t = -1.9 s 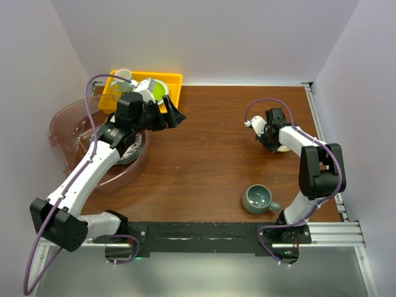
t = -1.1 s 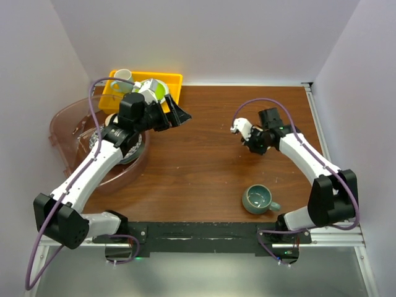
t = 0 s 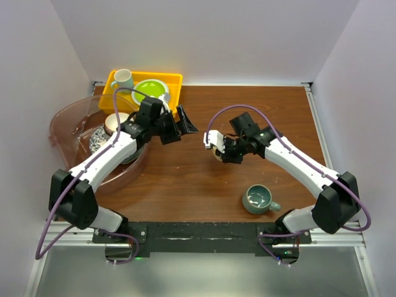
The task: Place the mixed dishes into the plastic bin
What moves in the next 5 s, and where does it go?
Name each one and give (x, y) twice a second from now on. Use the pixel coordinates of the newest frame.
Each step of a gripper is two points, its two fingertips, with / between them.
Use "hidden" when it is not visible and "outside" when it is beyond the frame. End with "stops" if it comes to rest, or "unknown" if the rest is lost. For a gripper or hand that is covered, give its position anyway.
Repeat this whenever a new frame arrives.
small patterned bowl with yellow centre: (223, 150) (222, 150) (219, 150) (211, 143) (200, 134) (183, 124) (162, 113) (132, 107) (127, 110) (123, 113) (121, 115)
robot's left gripper: (181, 139)/(197, 131) (190, 143)/(207, 137) (206, 148)/(217, 145) (209, 148)/(210, 148) (193, 136)/(194, 136) (175, 128)/(176, 128) (150, 115)/(151, 115) (119, 111)/(120, 111) (111, 117)/(112, 117) stops
robot's right gripper: (223, 161)/(224, 160) (222, 161)/(222, 160) (220, 162)/(220, 161) (216, 160)/(216, 158) (210, 158)/(209, 139) (226, 145)/(230, 124) (233, 143)/(240, 125) (233, 144)/(241, 126) stops

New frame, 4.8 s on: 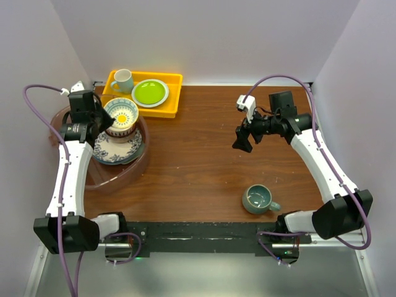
small patterned bowl with yellow centre: (121, 114) (122, 117) (122, 120) stops
robot's left gripper: (110, 119)/(110, 119) (110, 120)/(111, 120) (111, 126)/(112, 126) (111, 127)/(112, 126) (107, 126)/(115, 121) (96, 126)/(113, 115) (94, 120)/(114, 108) (98, 115)/(119, 104) (110, 110)/(129, 101) (135, 108)/(154, 104) (157, 112)/(175, 110)
robot's right gripper: (233, 146)/(241, 129) (233, 147)/(241, 130) (233, 147)/(241, 131) (233, 147)/(241, 131) (233, 147)/(241, 131) (235, 148)/(244, 132) (238, 152)/(247, 135) (243, 157)/(251, 140) (247, 164)/(254, 146) (248, 169)/(255, 152) (253, 169)/(261, 153)

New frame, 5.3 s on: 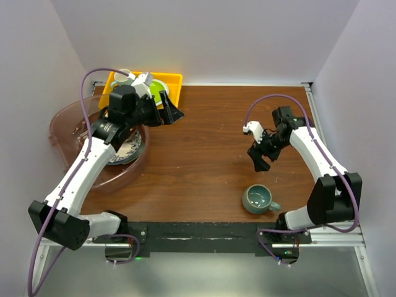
large teal mug: (259, 199) (259, 199) (258, 198) (251, 181) (240, 159) (233, 144) (232, 139) (230, 135) (228, 135) (224, 135) (214, 140)
robot's left gripper: (165, 116)/(183, 114) (170, 119)/(187, 118) (170, 119)/(188, 118) (170, 119)/(187, 117) (175, 126)/(191, 123) (200, 131)/(219, 131) (226, 135)/(246, 141) (225, 143)/(241, 151) (223, 144)/(229, 147) (219, 145)/(222, 147) (209, 147)/(213, 150)
robot's right gripper: (256, 170)/(264, 155) (260, 187)/(261, 174) (259, 188)/(261, 180) (256, 174)/(257, 173) (245, 149)/(246, 149) (245, 138)/(246, 138) (247, 137)/(247, 137) (244, 139)/(245, 139) (241, 140)/(241, 140) (235, 138)/(239, 139) (229, 135)/(238, 139)

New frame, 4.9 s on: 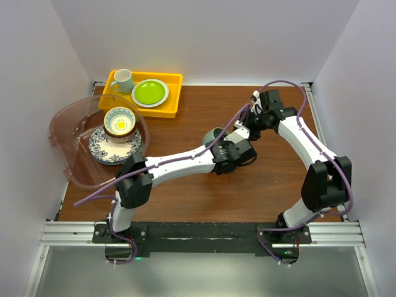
large teal mug: (216, 140) (209, 137) (197, 132) (191, 128) hidden hidden hidden hidden hidden hidden (122, 123)
robot's left gripper: (212, 149)/(215, 151) (201, 145)/(205, 147) (193, 141)/(197, 142) (189, 137)/(194, 139) (181, 135)/(186, 136) (158, 129)/(163, 129) (113, 116)/(119, 115) (114, 121)/(119, 120) (116, 126)/(120, 125) (111, 126)/(125, 122) (104, 121)/(127, 115)
robot's right gripper: (230, 136)/(237, 139) (228, 135)/(239, 140) (227, 138)/(240, 139) (227, 143)/(240, 139) (233, 142)/(244, 136) (235, 141)/(246, 135) stops

